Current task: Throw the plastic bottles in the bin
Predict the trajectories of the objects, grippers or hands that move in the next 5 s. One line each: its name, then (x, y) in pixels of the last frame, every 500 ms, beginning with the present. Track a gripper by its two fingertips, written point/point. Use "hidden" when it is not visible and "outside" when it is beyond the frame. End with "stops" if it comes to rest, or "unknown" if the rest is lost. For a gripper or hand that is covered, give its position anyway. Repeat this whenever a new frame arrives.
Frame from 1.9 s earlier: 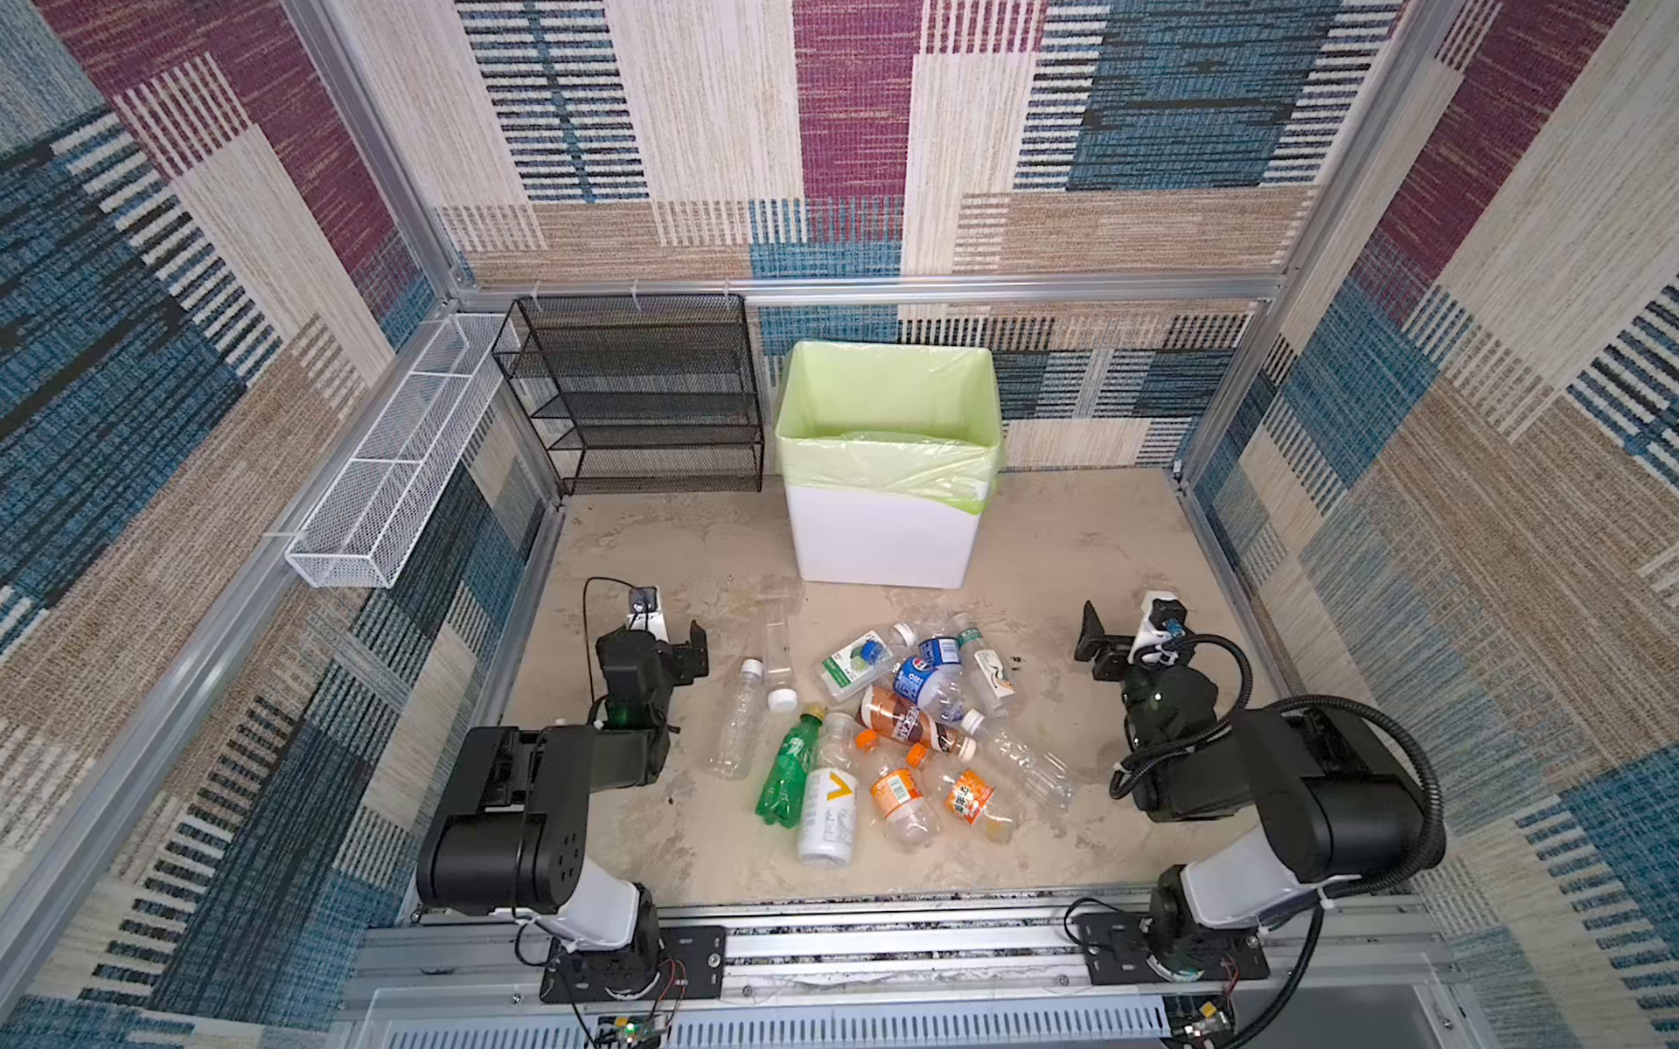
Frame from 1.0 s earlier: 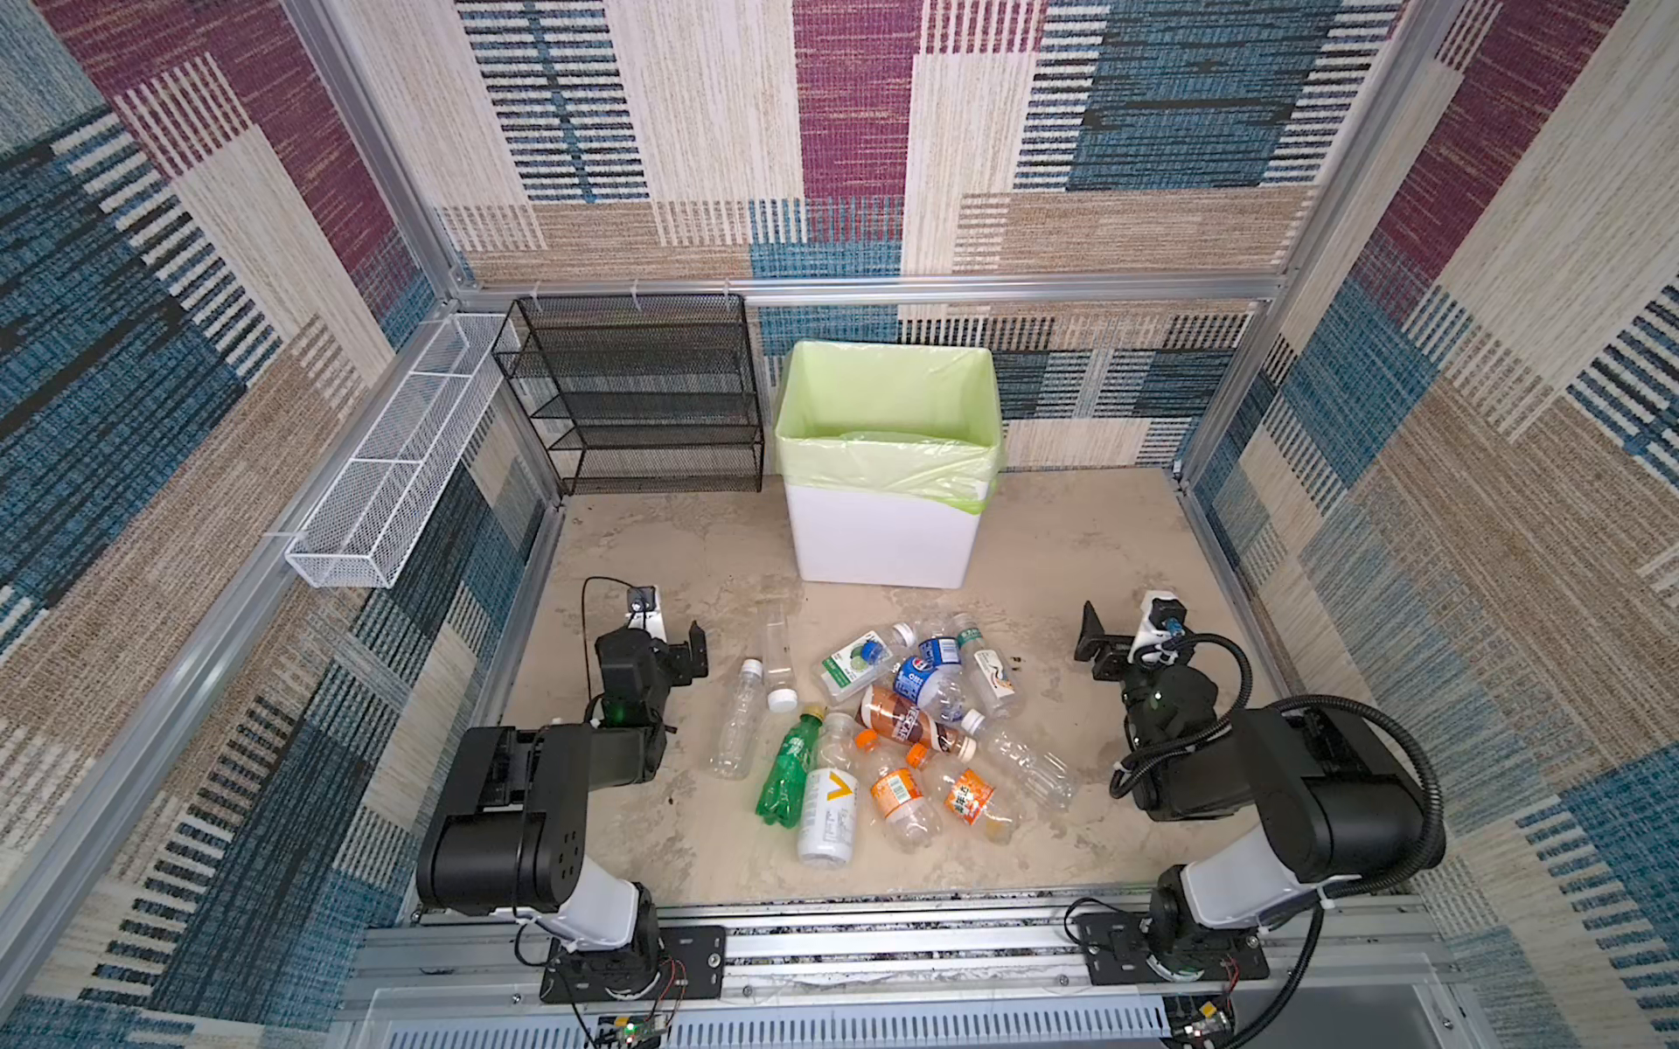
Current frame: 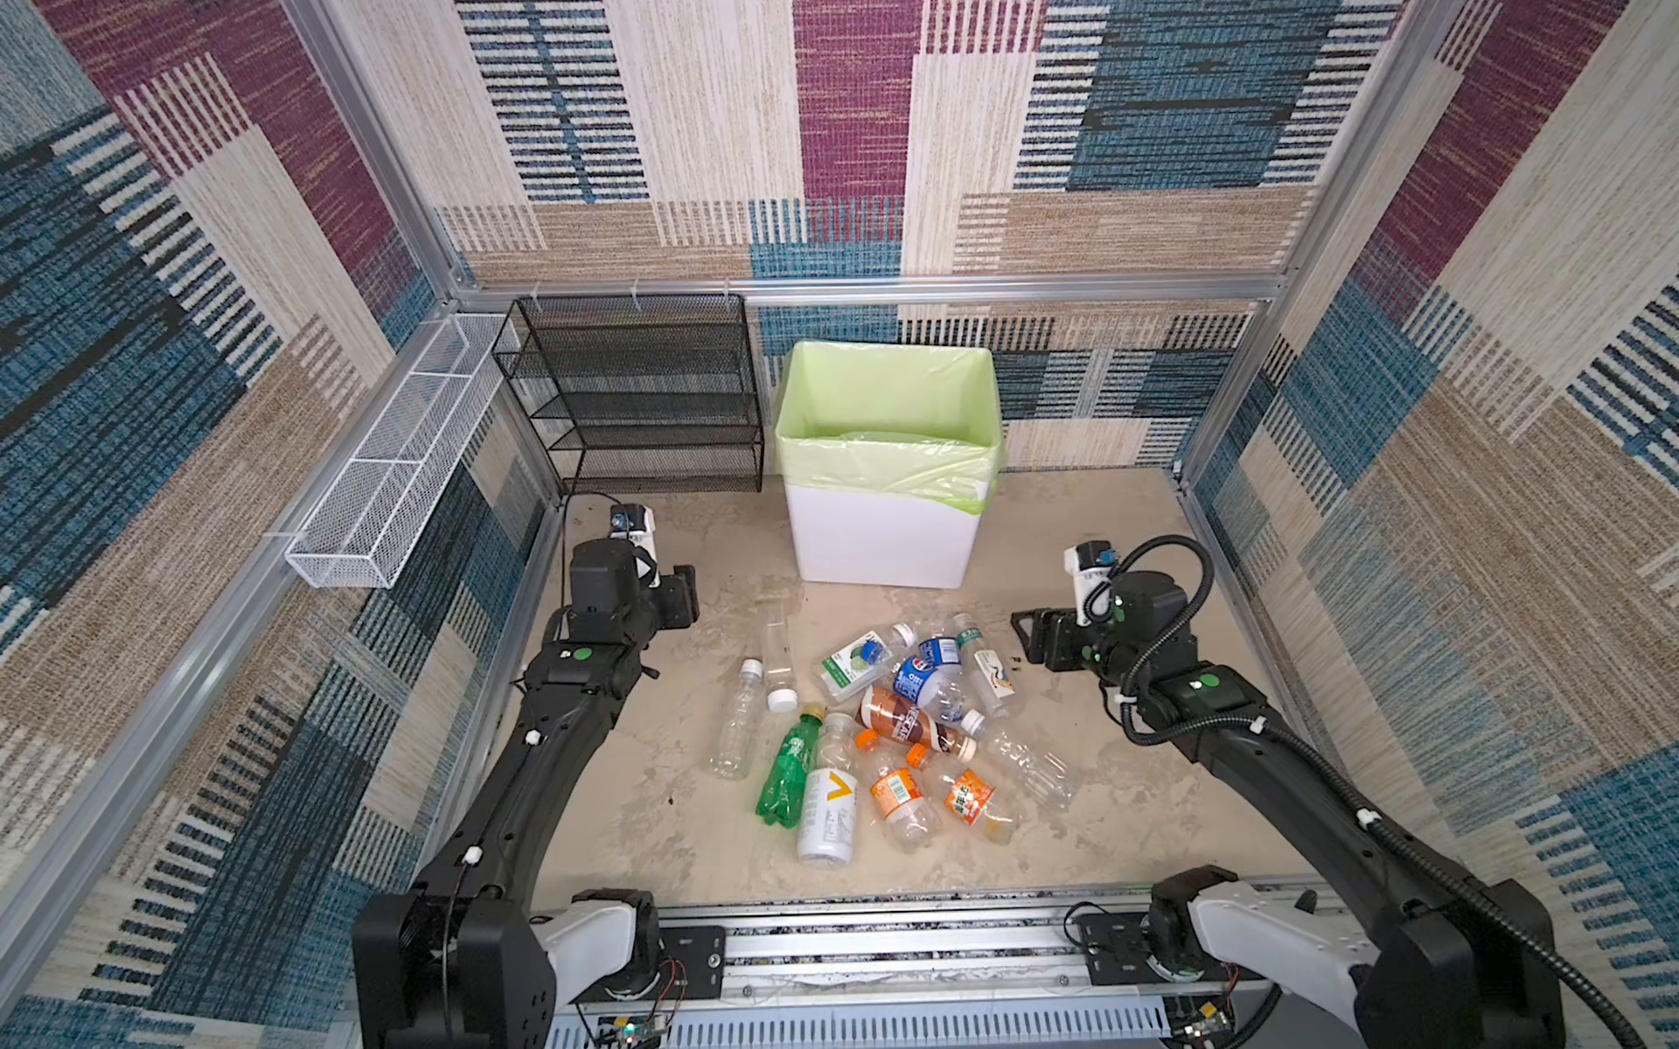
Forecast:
large blue-label water bottle: (937, 687) (937, 687) (928, 685) (928, 617) (1017, 473) (1117, 308) (874, 433) hidden hidden hidden hidden
clear square bottle with white cap: (779, 645) (779, 645) (779, 645) (779, 645) (779, 645) (779, 645) (779, 645) (779, 645) (779, 645) (776, 613) (753, 518)
left gripper: (624, 566)/(687, 566) (640, 571)/(701, 571) (645, 574)/(705, 574) (647, 576)/(708, 576) (654, 579)/(715, 581) (662, 577)/(725, 580) (693, 582)/(756, 587) (737, 611)/(792, 611) (753, 627)/(803, 627) (749, 595)/(796, 595) (719, 508)/(771, 508)
right gripper: (1013, 616)/(1073, 608) (929, 677)/(977, 650) (909, 690)/(947, 665) (916, 631)/(951, 609) (994, 490)/(1045, 486) (1078, 333)/(1143, 344) (939, 315)/(1018, 312) (1049, 454)/(1118, 456) (1060, 527)/(1125, 530) (1056, 540)/(1120, 542) (1055, 539)/(1118, 542)

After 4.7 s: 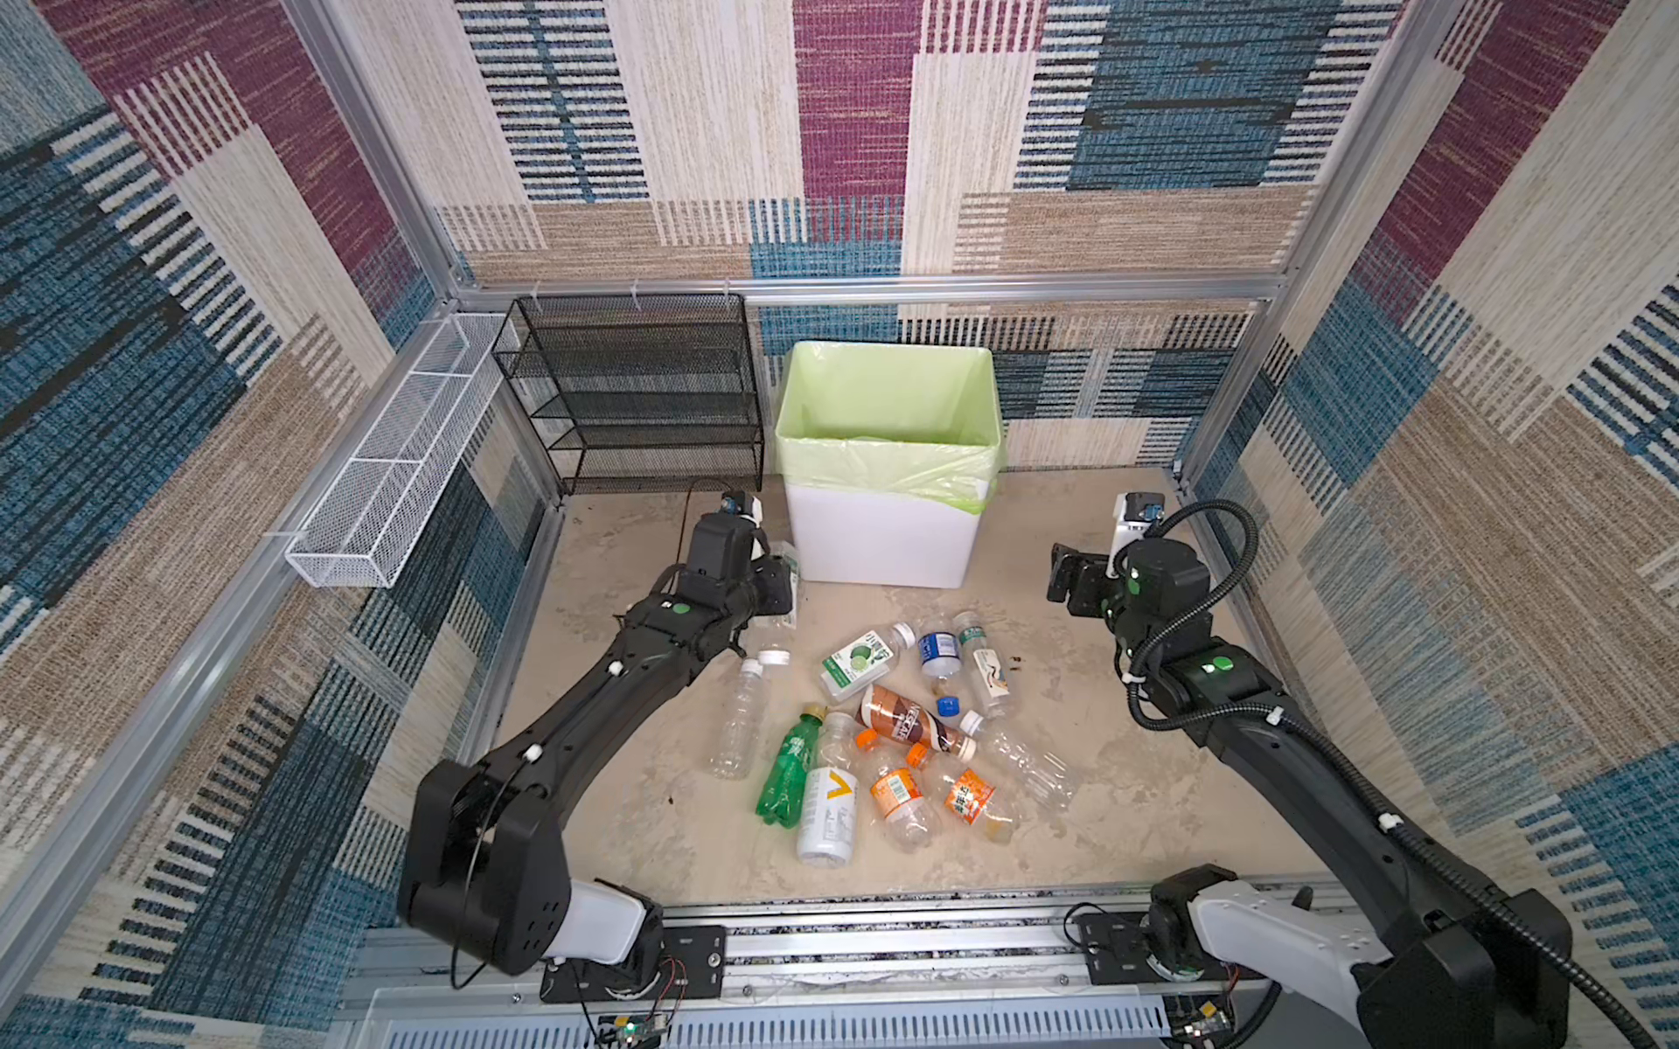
clear square bottle with white cap: (774, 598) (735, 447) (758, 386) (847, 425) hidden hidden hidden hidden hidden hidden hidden
clear bottle with green neck band: (984, 663) (984, 663) (984, 663) (984, 663) (984, 663) (984, 661) (992, 645) (1028, 589) (1142, 453) (1146, 252) hidden
left gripper: (748, 580)/(792, 580) (695, 446)/(753, 446) (690, 352)/(762, 354) (733, 319)/(816, 324) (671, 497)/(739, 498) (653, 562)/(714, 563) (656, 570)/(714, 573) (656, 574)/(716, 577) (664, 579)/(719, 587) (664, 614)/(719, 619) (668, 616)/(726, 621)
right gripper: (1055, 545)/(1118, 548) (1055, 534)/(1119, 536) (1044, 538)/(1109, 538) (1021, 562)/(1084, 559) (995, 616)/(1050, 606) (979, 652)/(1024, 639) (979, 661)/(1016, 648) (1014, 615)/(1052, 604) (1104, 477)/(1165, 487) (1089, 287)/(1170, 292) (1008, 339)/(1087, 344)

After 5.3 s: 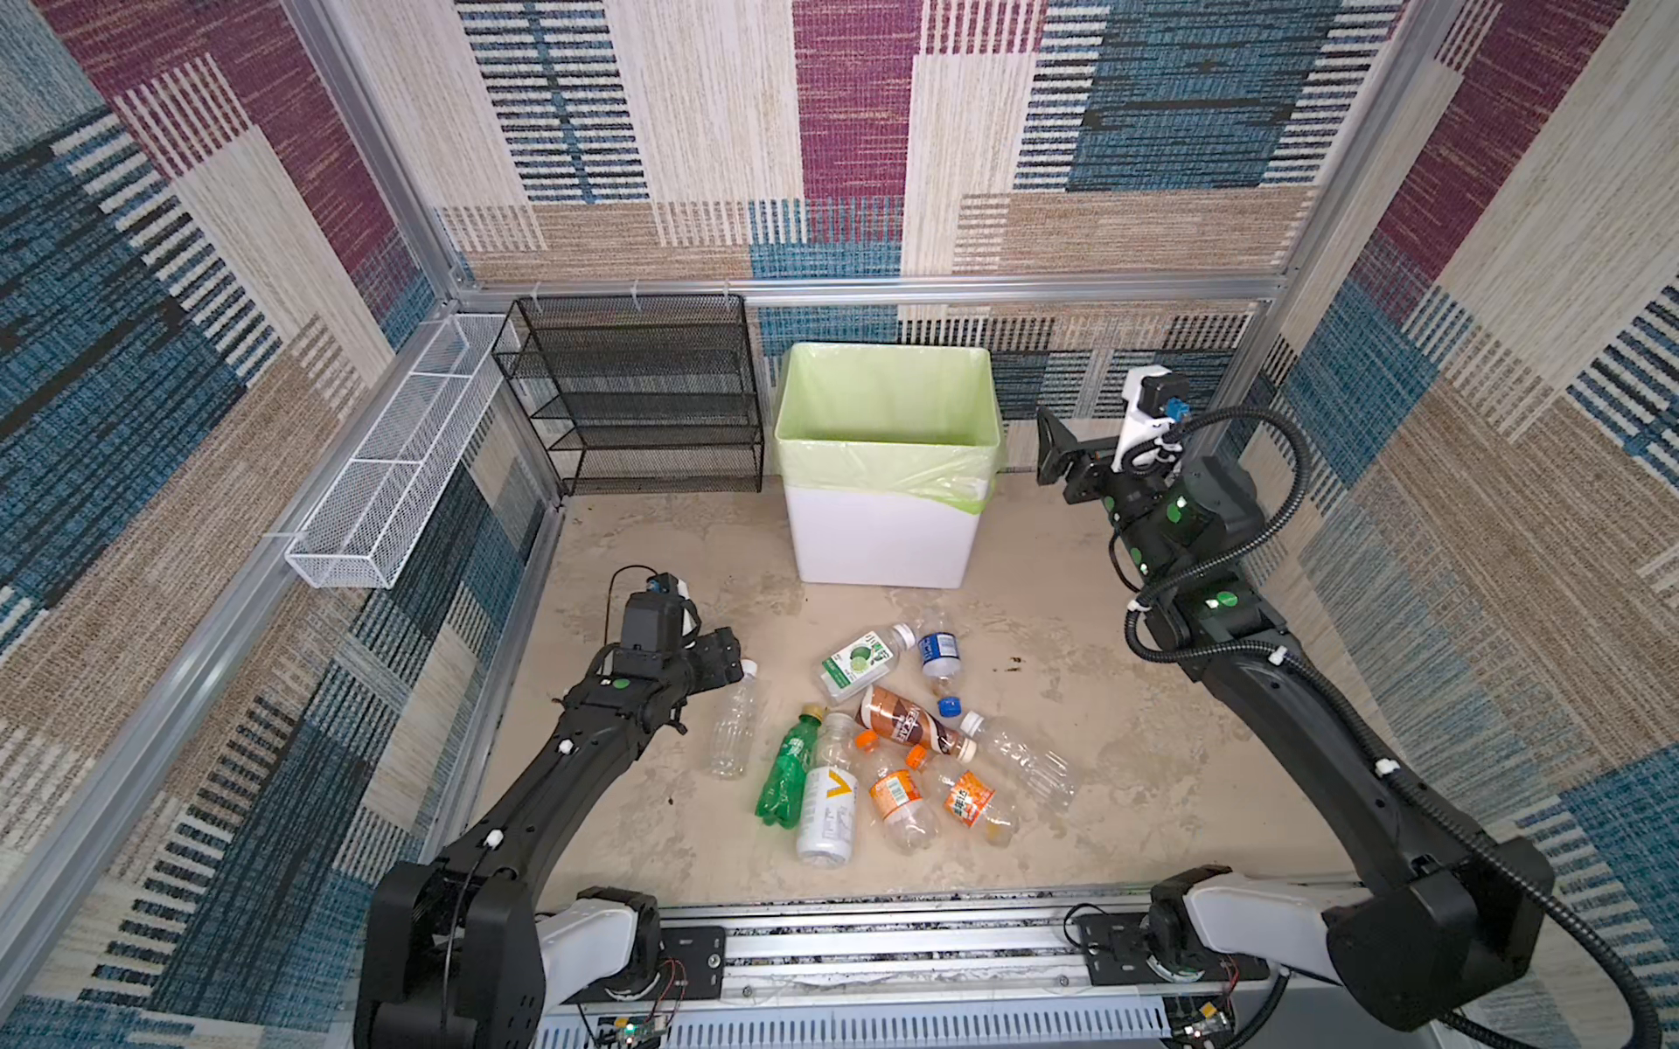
clear ribbed bottle with white cap: (737, 719) (737, 719) (735, 719) (729, 611) (710, 449) (729, 283) hidden hidden hidden hidden hidden
left gripper: (682, 629)/(737, 635) (708, 682)/(763, 682) (714, 705)/(756, 705) (702, 594)/(748, 593) (669, 439)/(732, 435) (685, 262)/(758, 262) (729, 297)/(806, 302) (680, 456)/(748, 459) (664, 537)/(728, 540) stops
right gripper: (1039, 409)/(1112, 414) (1055, 538)/(1118, 540) (1044, 540)/(1110, 540) (1042, 554)/(1105, 554) (1044, 554)/(1107, 556) (1041, 543)/(1104, 545) (1037, 552)/(1100, 550) (1011, 614)/(1072, 605) (990, 699)/(1046, 680) (993, 752)/(1044, 734) (1001, 739)/(1044, 732)

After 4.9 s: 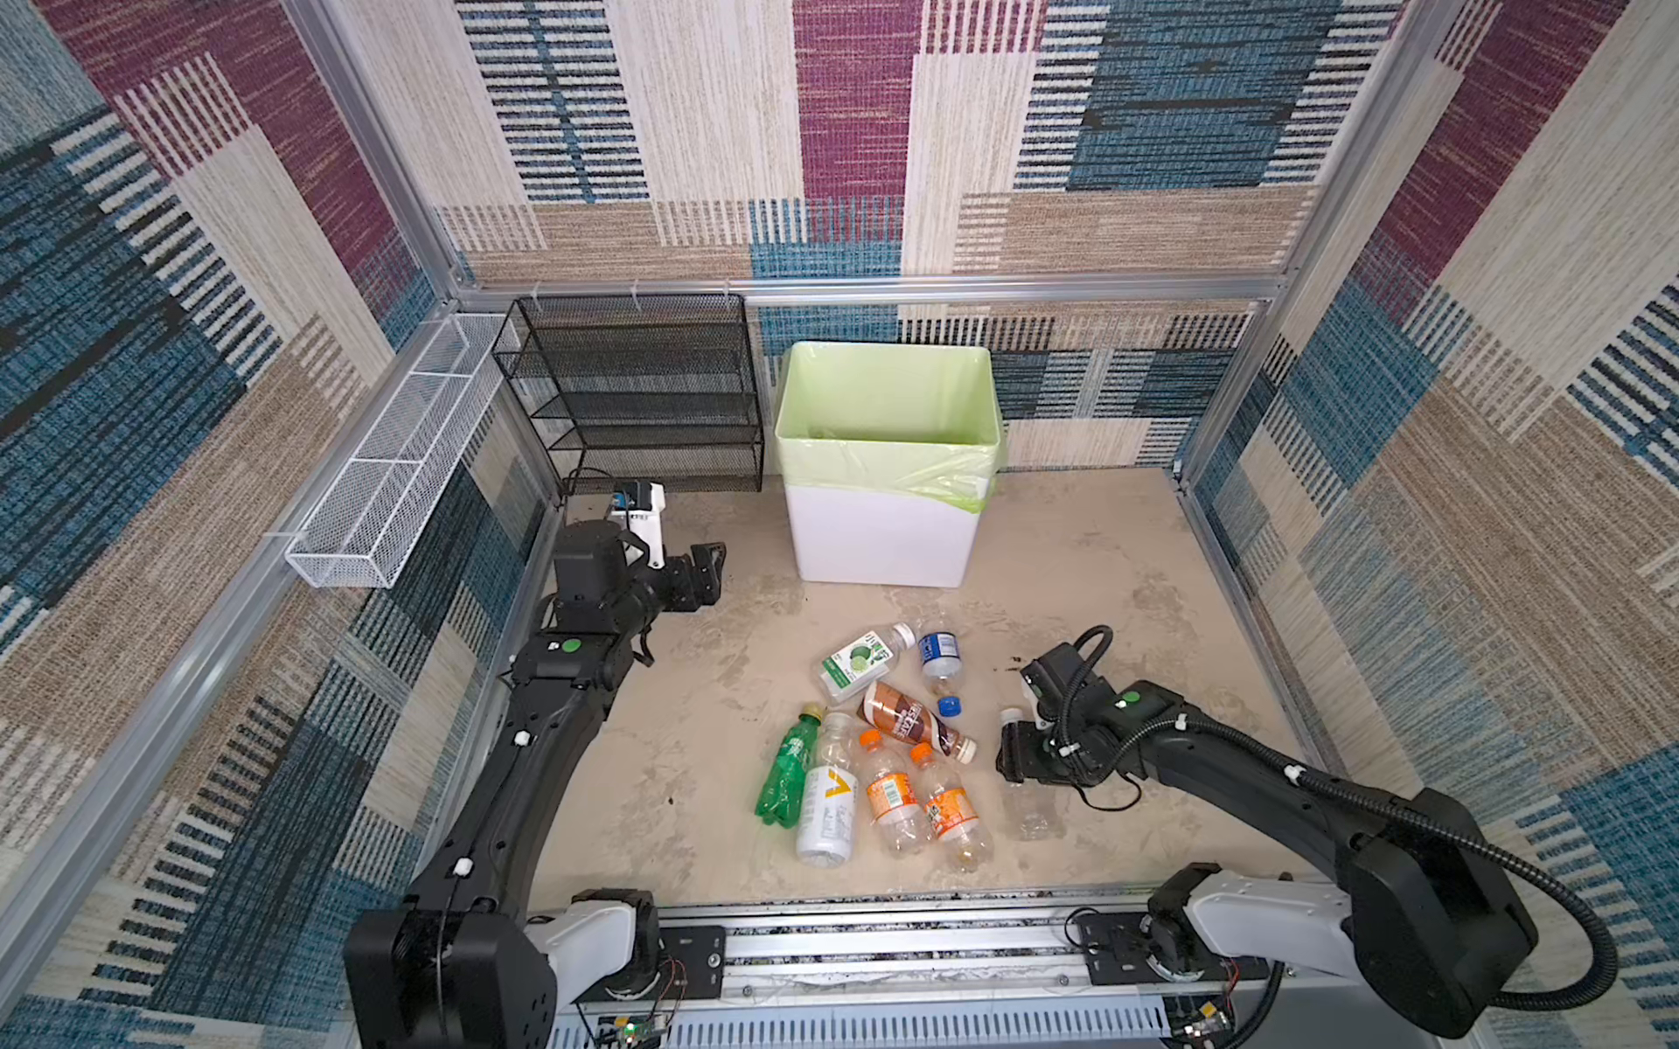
clear ribbed bottle with white cap: (1026, 776) (1034, 663) (1041, 551) (1128, 454) (997, 233) (866, 438) hidden hidden hidden hidden hidden
green soda bottle: (787, 768) (787, 768) (787, 768) (787, 768) (787, 768) (787, 768) (787, 768) (787, 768) (786, 756) (778, 655) (802, 528)
left gripper: (661, 545)/(724, 545) (664, 549)/(727, 549) (666, 553)/(729, 553) (674, 566)/(737, 569) (679, 590)/(742, 593) (698, 632)/(763, 635) (736, 696)/(796, 703) (762, 745)/(812, 755) (763, 746)/(803, 756) (753, 664)/(794, 671) (768, 511)/(823, 515)
right gripper: (1000, 761)/(1041, 753) (1009, 653)/(1053, 649) (1018, 545)/(1065, 545) (1104, 454)/(1167, 472) (973, 233)/(1055, 210) (1005, 336)/(1083, 341) (1044, 459)/(1113, 464) (1066, 535)/(1129, 540) stops

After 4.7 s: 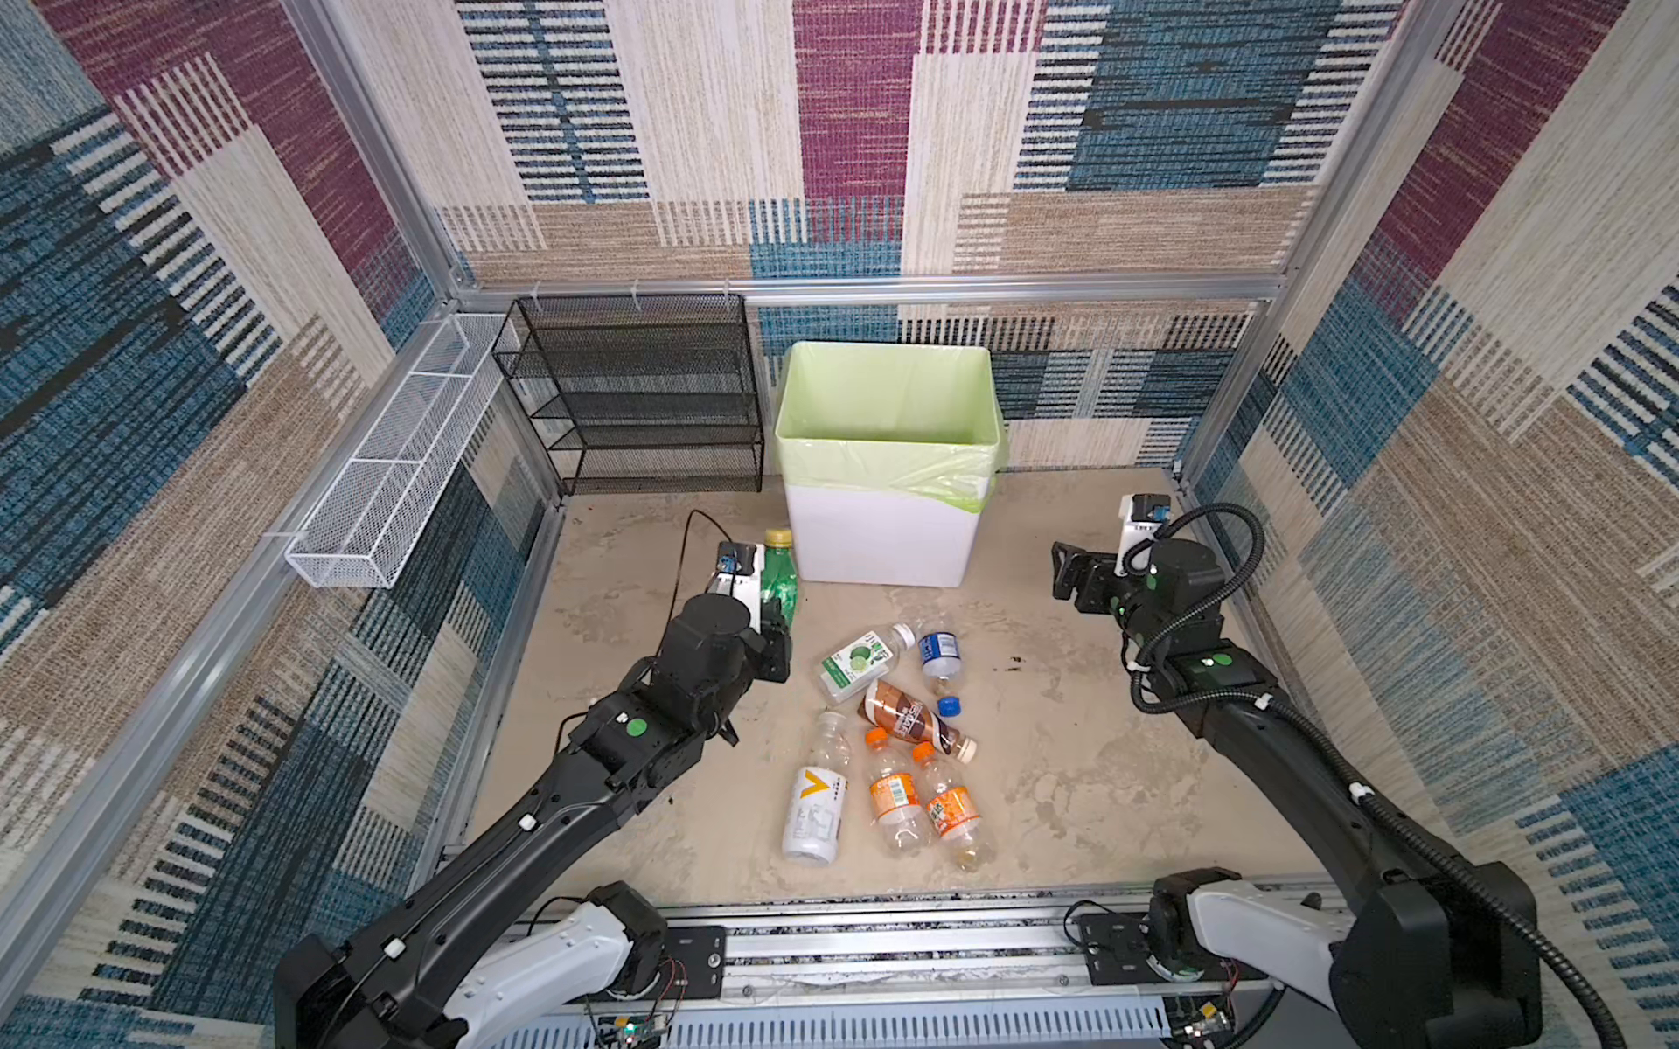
green soda bottle: (774, 593) (820, 484) (867, 376) hidden hidden hidden hidden hidden hidden hidden hidden
small blue-label water bottle: (939, 658) (939, 658) (939, 658) (939, 658) (939, 658) (939, 658) (944, 658) (961, 639) (1022, 568) (1093, 487) (959, 377)
left gripper: (748, 614)/(790, 619) (782, 443)/(845, 446) (817, 273)/(899, 273) (771, 347)/(849, 348) (706, 483)/(773, 485) (684, 544)/(747, 547) (689, 548)/(752, 551) (690, 549)/(753, 552) (691, 556)/(754, 560) (707, 570)/(770, 580) (755, 588)/(814, 608)
right gripper: (1055, 545)/(1118, 548) (1059, 532)/(1124, 537) (1064, 519)/(1129, 527) (1021, 567)/(1082, 566) (966, 630)/(1021, 619) (930, 651)/(980, 638) (925, 649)/(968, 640) (945, 631)/(984, 624) (1009, 561)/(1052, 560) (1082, 486)/(1140, 491) (986, 375)/(1057, 376)

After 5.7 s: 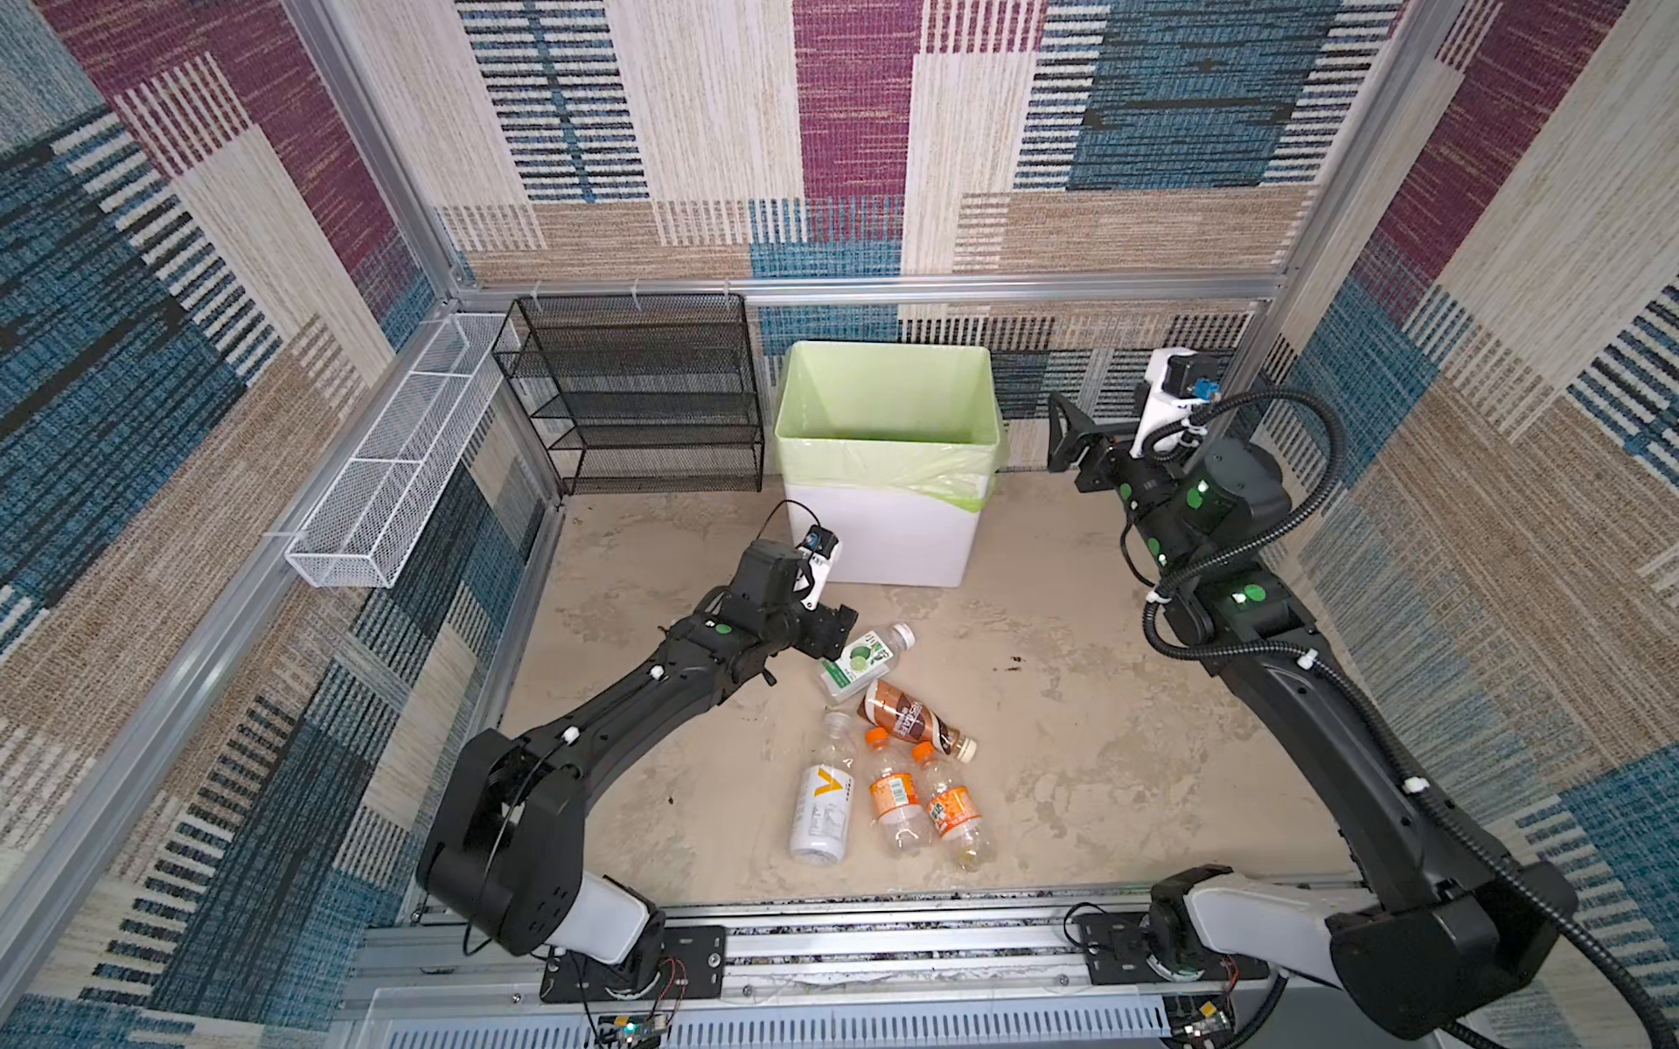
lime-label bottle with white cap: (863, 661) (863, 661) (858, 659) (855, 654) (845, 623) (802, 560) (795, 391) (861, 326) (931, 433) hidden hidden
left gripper: (805, 593)/(855, 616) (850, 616)/(895, 643) (850, 631)/(885, 659) (848, 635)/(879, 662) (832, 605)/(869, 628) (784, 543)/(833, 558) (774, 375)/(834, 384) (803, 272)/(870, 283) (774, 388)/(841, 399) (697, 502)/(760, 507) (687, 543)/(750, 548)
right gripper: (1052, 396)/(1128, 404) (1097, 506)/(1162, 519) (1090, 514)/(1156, 526) (1088, 521)/(1152, 530) (1080, 537)/(1142, 543) (1066, 553)/(1128, 555) (1056, 561)/(1119, 560) (1049, 567)/(1112, 563) (1016, 595)/(1076, 583) (952, 657)/(1002, 632) (900, 726)/(937, 690)

